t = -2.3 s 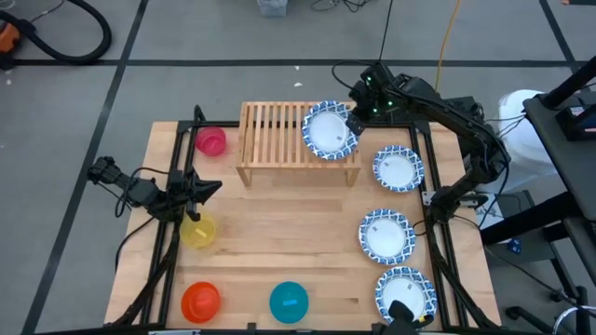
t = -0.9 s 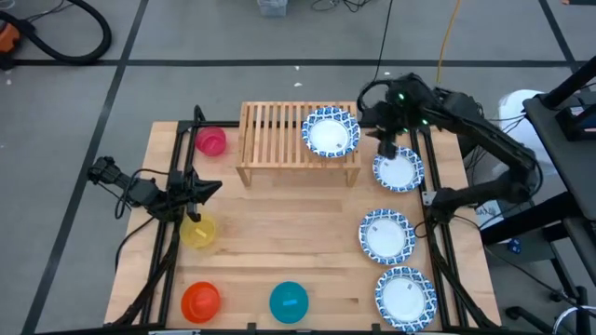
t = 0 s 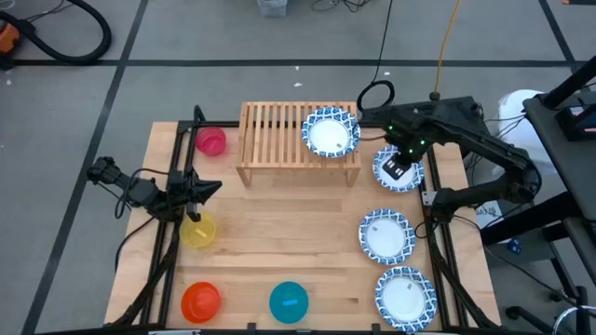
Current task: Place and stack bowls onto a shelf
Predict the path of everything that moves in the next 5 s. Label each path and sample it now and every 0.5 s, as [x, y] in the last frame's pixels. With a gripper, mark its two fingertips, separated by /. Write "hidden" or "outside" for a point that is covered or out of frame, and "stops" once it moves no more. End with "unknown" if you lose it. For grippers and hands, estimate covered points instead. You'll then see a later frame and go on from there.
robot's right gripper: [397, 166]/[401, 163] [388, 190]/[389, 186] [384, 202]/[384, 200] [361, 213]/[361, 212] [347, 220]/[346, 215] [346, 241]/[346, 236] [325, 242]/[325, 238] [334, 235]/[338, 232] [351, 238]/[356, 236] stops

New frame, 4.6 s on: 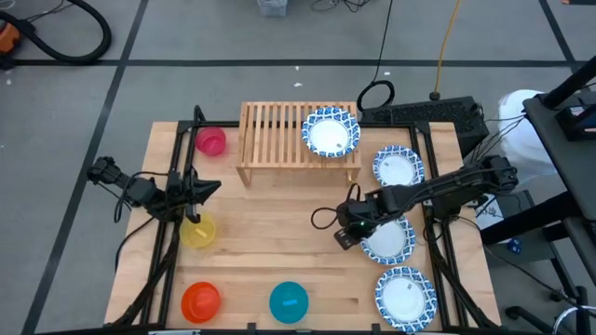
robot's right gripper: [347, 242]/[351, 239] [352, 241]/[356, 238] [354, 241]/[358, 238] [352, 241]/[355, 238] [352, 247]/[357, 243] [340, 247]/[345, 243] [339, 246]/[343, 243] [333, 241]/[337, 238] [333, 241]/[336, 237] [340, 228]/[341, 225] [352, 210]/[357, 208]

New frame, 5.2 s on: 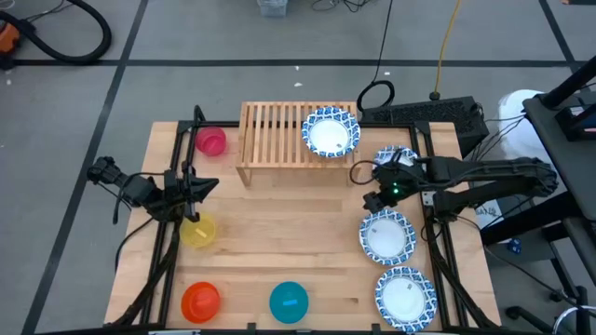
robot's right gripper: [363, 207]/[368, 205] [378, 224]/[385, 222] [371, 244]/[377, 241] [368, 254]/[374, 250] [367, 257]/[373, 252] [366, 258]/[371, 252] [347, 267]/[351, 262] stops

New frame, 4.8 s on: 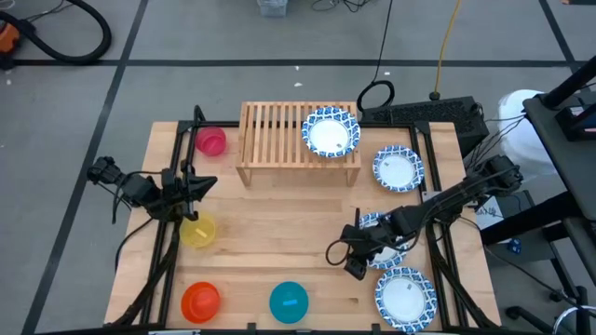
blue patterned white bowl: [380, 241] [380, 241] [380, 241] [380, 241] [380, 241] [381, 241] [385, 239] [378, 243] [369, 248] stops
robot's right gripper: [344, 270]/[347, 264] [347, 258]/[350, 253] [347, 247]/[350, 243] [352, 250]/[357, 247] [358, 258]/[362, 255] [363, 262]/[367, 258] [366, 259]/[369, 256] [358, 264]/[359, 263] [358, 272]/[361, 267] [353, 280]/[355, 276] [343, 262]/[346, 258]

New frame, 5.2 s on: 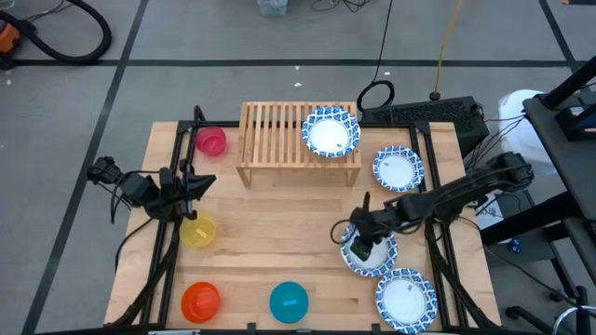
blue patterned white bowl: [369, 248] [369, 248] [369, 248] [369, 248] [369, 247] [368, 246] [363, 249] [359, 249] [361, 242] [365, 233] [368, 223]
robot's right gripper: [351, 250]/[354, 245] [363, 254]/[366, 247] [366, 274]/[367, 266] [360, 275]/[362, 267] [360, 276]/[361, 268] [360, 278]/[361, 269] [355, 282]/[356, 274] [353, 284]/[354, 275] [354, 282]/[354, 277] [351, 275]/[351, 275] [365, 245]/[365, 245]

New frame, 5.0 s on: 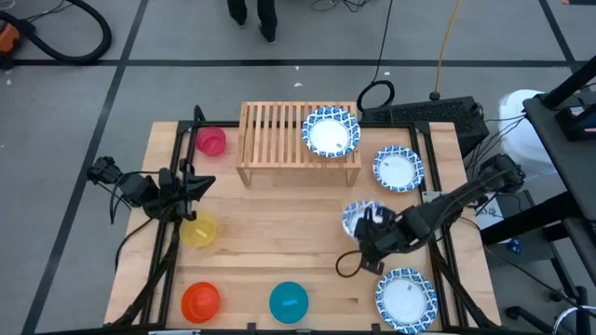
blue patterned white bowl: [368, 223] [380, 174] [360, 119] [338, 113] [327, 127] [330, 130] stops
robot's right gripper: [365, 245]/[365, 245] [377, 199]/[377, 199] [358, 149]/[358, 149] [336, 136]/[336, 136] [326, 144]/[326, 144] [328, 147]/[328, 147] [328, 147]/[328, 147] [326, 154]/[327, 148] [327, 149]/[328, 142] [335, 145]/[335, 137] [382, 171]/[383, 165]

